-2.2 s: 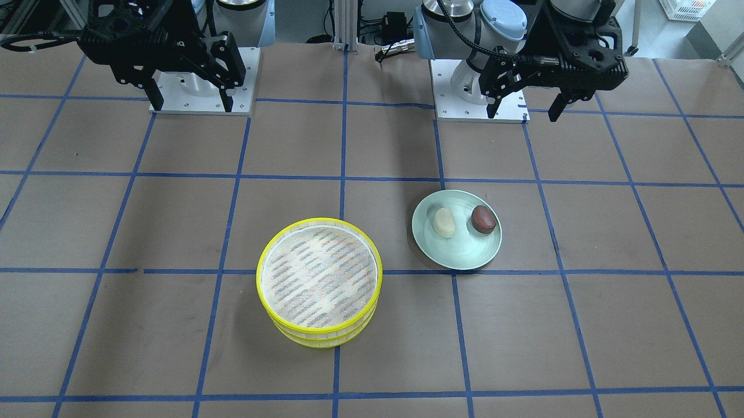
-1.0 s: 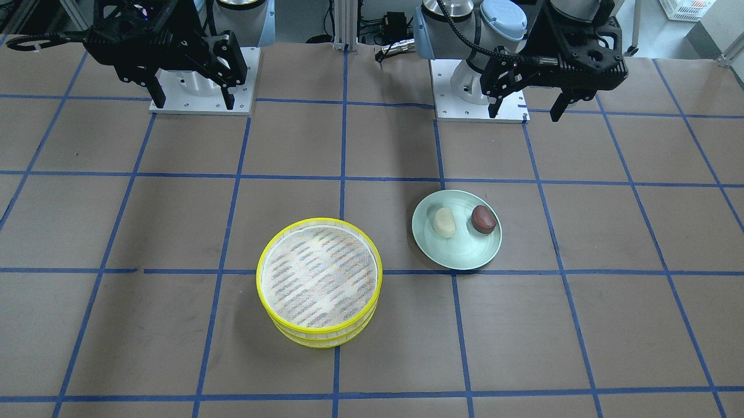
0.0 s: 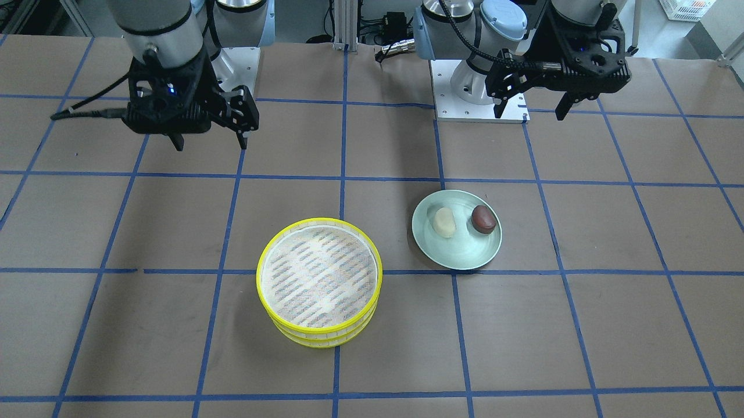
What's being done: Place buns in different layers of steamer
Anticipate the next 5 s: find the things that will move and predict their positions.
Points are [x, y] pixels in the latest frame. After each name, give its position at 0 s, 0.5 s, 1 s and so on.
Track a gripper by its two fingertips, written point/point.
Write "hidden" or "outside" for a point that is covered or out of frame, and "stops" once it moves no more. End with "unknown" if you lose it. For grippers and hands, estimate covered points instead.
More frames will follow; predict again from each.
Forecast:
yellow-rimmed steamer layer: [319, 279] [319, 279] [319, 279] [293, 262] [241, 228] [188, 194] [155, 174] [149, 175] [142, 175] stops
white bun: [444, 222] [444, 222] [444, 222] [444, 222] [444, 222] [444, 222] [444, 222] [444, 222] [444, 222] [439, 229] [414, 239]
robot's left gripper: [554, 118]/[498, 117] [552, 125]/[498, 124] [539, 156]/[488, 157] [502, 199]/[458, 200] [495, 218]/[453, 220] [484, 226]/[446, 228] [470, 230]/[433, 235] [461, 227]/[429, 232] [447, 230]/[440, 232] [439, 240]/[434, 241] [397, 251]/[393, 252]
robot's right gripper: [243, 151]/[185, 153] [271, 243]/[220, 244] [286, 268]/[242, 268] [262, 272]/[252, 272] [233, 258]/[229, 258] [128, 206]/[123, 207] [87, 176]/[82, 177] [73, 174]/[68, 175] [70, 178]/[64, 179] stops

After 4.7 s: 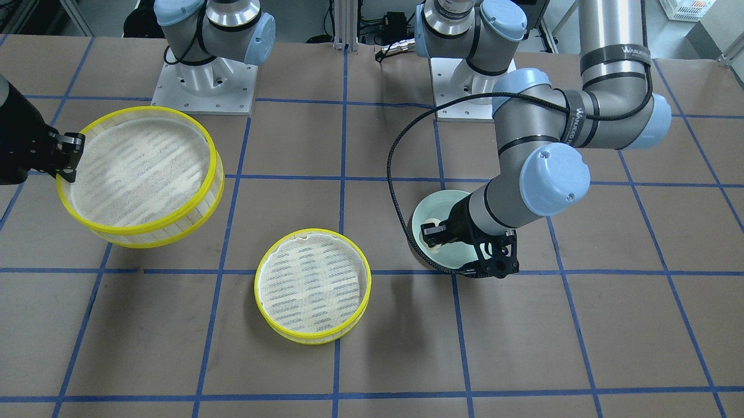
yellow-rimmed steamer layer: [141, 176] [140, 177] [140, 178] [140, 179] [141, 181] [184, 213] [244, 253] [276, 264] [307, 274] stops
white bun: [435, 235] [395, 244] [354, 253] [328, 266] [318, 283] [313, 294] [314, 297] hidden hidden hidden hidden
robot's left gripper: [423, 245]/[418, 245] [372, 256]/[368, 256] [342, 267]/[338, 268] [346, 266]/[323, 271] [375, 258]/[334, 267] [446, 241]/[401, 249] [512, 209]/[464, 213] [534, 199]/[491, 205] [525, 198]/[485, 204] [515, 201]/[476, 207] [509, 206]/[473, 216]
robot's right gripper: [72, 180]/[66, 180] [70, 182]/[65, 182] [71, 182]/[66, 182] [71, 182]/[66, 182] [74, 184]/[68, 184] [124, 224]/[119, 224] [211, 269]/[206, 270] [243, 275]/[239, 275] [250, 276]/[245, 276] stops

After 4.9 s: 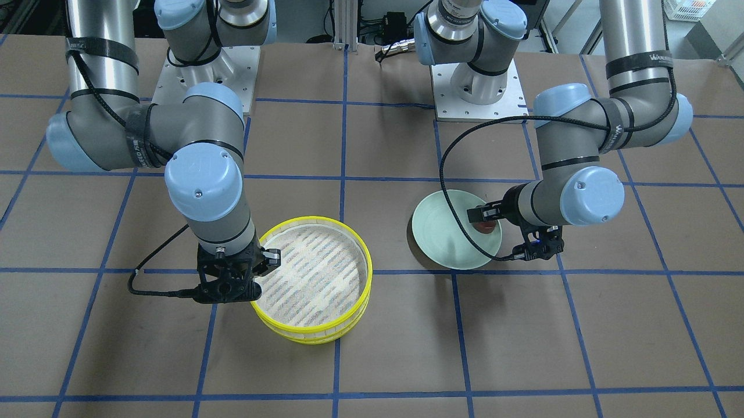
brown bun: [484, 218] [484, 218] [484, 218] [484, 218] [475, 224] [467, 229] [426, 237] [373, 246] [361, 256] [350, 265] [341, 272]
robot's left gripper: [510, 204]/[473, 214] [506, 215]/[471, 224] [501, 222]/[470, 230] [498, 223]/[471, 230] [488, 228]/[484, 229] [478, 236]/[475, 237] [432, 236]/[429, 237] [383, 251]/[380, 253] [359, 262]/[357, 264] [349, 264]/[342, 269] [381, 252]/[352, 279]
robot's right gripper: [251, 280]/[247, 280] [255, 279]/[251, 279] [254, 279]/[249, 279] [254, 277]/[249, 277] [256, 273]/[242, 274] [253, 222]/[196, 225] [235, 160]/[171, 161] [233, 140]/[174, 140] stops

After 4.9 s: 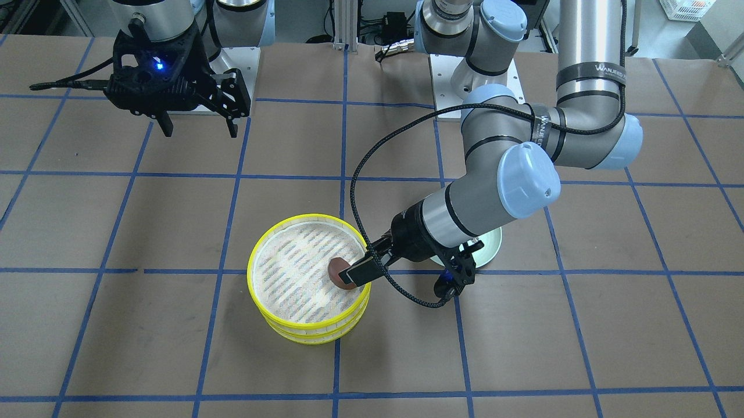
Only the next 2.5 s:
robot's left gripper: [370, 254]/[345, 278] [425, 244]/[386, 261] [496, 202]/[445, 209] [518, 153]/[464, 159] [516, 132]/[460, 136] [513, 133]/[459, 137]

